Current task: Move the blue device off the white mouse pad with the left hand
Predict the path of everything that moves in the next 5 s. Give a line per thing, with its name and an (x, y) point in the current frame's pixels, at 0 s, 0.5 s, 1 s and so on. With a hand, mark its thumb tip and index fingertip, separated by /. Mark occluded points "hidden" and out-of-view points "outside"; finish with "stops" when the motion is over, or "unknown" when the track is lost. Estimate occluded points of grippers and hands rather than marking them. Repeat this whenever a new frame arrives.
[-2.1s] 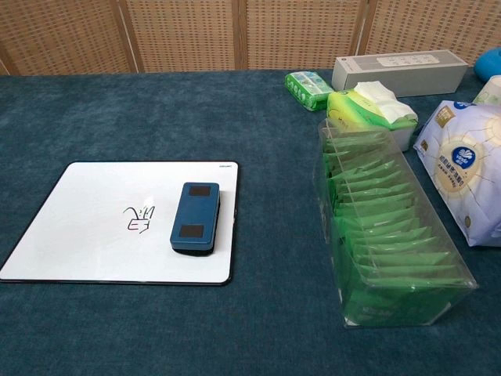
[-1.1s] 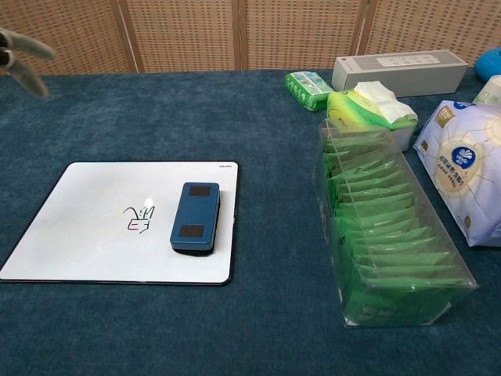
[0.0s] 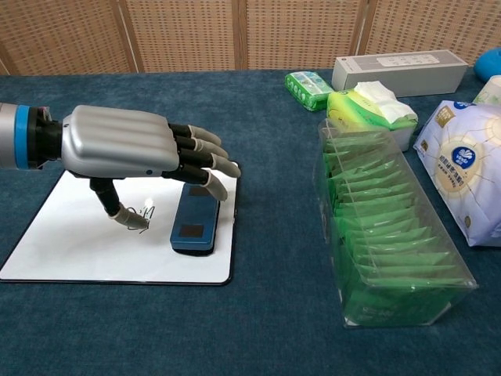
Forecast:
blue whiteboard eraser: (196, 219) (196, 219) (196, 219) (196, 219) (196, 219) (201, 208) (140, 181) (110, 201) (117, 214) (132, 218) (135, 213)
silver five-fingered robot hand: (147, 225)/(225, 198) (158, 224)/(230, 205) (166, 224)/(229, 208) (173, 226)/(225, 212) (175, 226)/(221, 212) (179, 213)/(225, 201) (117, 187)/(164, 172) (87, 208)/(134, 193) (94, 221)/(141, 206) (110, 225)/(155, 210) (113, 220)/(157, 205)

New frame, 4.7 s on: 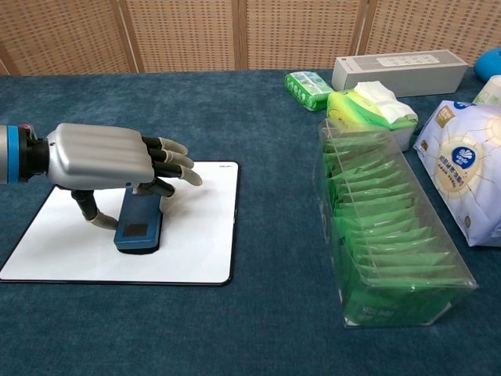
blue whiteboard eraser: (140, 219) (131, 209) (122, 199) (122, 202) (129, 214) (129, 216) (128, 216) (125, 209) (130, 215) (136, 197) (142, 186)
silver five-fingered robot hand: (118, 226)/(164, 210) (110, 217)/(153, 201) (101, 209)/(143, 193) (102, 211)/(143, 196) (107, 223)/(149, 206) (107, 225)/(150, 208) (107, 225)/(149, 208) (104, 218)/(146, 202) (110, 223)/(151, 207) (116, 207)/(156, 191) (122, 196)/(161, 180)

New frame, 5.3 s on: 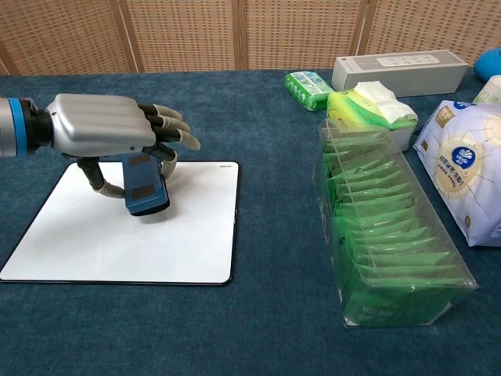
blue whiteboard eraser: (145, 184) (146, 219) (143, 208) (146, 210) (142, 215) (131, 211) (135, 220) (122, 210) (137, 217) (147, 222) (142, 214)
silver five-fingered robot hand: (125, 194)/(164, 178) (124, 228)/(166, 211) (122, 217)/(162, 200) (126, 219)/(166, 203) (122, 224)/(163, 207) (110, 221)/(151, 204) (114, 229)/(157, 212) (101, 219)/(142, 203) (115, 227)/(157, 210) (126, 231)/(168, 214) (122, 224)/(162, 206)

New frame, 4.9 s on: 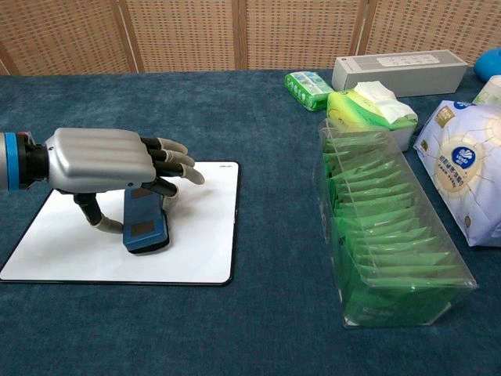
blue whiteboard eraser: (145, 219) (130, 194) (141, 204) (144, 209) (133, 198) (146, 220) (145, 202) (135, 192) (153, 201) (168, 223) (160, 180)
silver five-fingered robot hand: (124, 229)/(165, 211) (111, 204)/(149, 186) (122, 214)/(160, 197) (124, 218)/(164, 201) (114, 207)/(152, 191) (126, 230)/(168, 213) (124, 212)/(166, 195) (116, 201)/(154, 185) (136, 213)/(173, 197) (147, 236)/(190, 219) (141, 194)/(181, 177)

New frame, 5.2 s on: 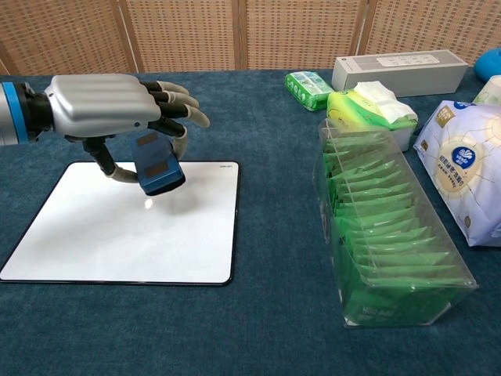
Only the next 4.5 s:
blue whiteboard eraser: (157, 163) (114, 150) (52, 132) (102, 136) (201, 172) (247, 183) (263, 200) stops
silver five-fingered robot hand: (139, 178)/(177, 160) (97, 166)/(134, 146) (38, 149)/(71, 125) (86, 154)/(121, 132) (184, 187)/(219, 167) (232, 199)/(268, 177) (230, 193)/(300, 140) (155, 110)/(217, 54) (47, 6)/(106, 0) outside

